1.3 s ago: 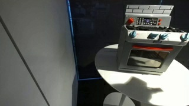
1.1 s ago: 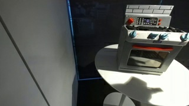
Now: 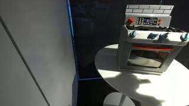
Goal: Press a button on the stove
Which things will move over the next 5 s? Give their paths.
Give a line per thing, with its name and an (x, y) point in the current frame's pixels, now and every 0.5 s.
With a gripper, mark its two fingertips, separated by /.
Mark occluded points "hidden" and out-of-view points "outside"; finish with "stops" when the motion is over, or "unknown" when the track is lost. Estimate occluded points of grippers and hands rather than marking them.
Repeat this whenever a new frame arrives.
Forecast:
black robot gripper: outside (188, 16)/(188, 14) (181, 16)/(188, 15) (175, 17)/(188, 16) (174, 17)/(188, 16) (173, 19)/(188, 17) (169, 21)/(186, 20) (166, 22)/(183, 22) (163, 21)/(179, 21) (160, 21)/(176, 21) (159, 22)/(175, 21)

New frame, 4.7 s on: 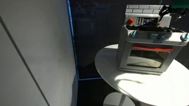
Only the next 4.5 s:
black robot gripper: (159, 21)/(176, 21) (159, 22)/(175, 21) (159, 22)/(175, 21) (158, 22)/(175, 22) (158, 22)/(174, 22) (159, 21)/(176, 21) (161, 20)/(177, 21) (162, 20)/(178, 20) (169, 18)/(185, 18) (184, 13)/(188, 13)

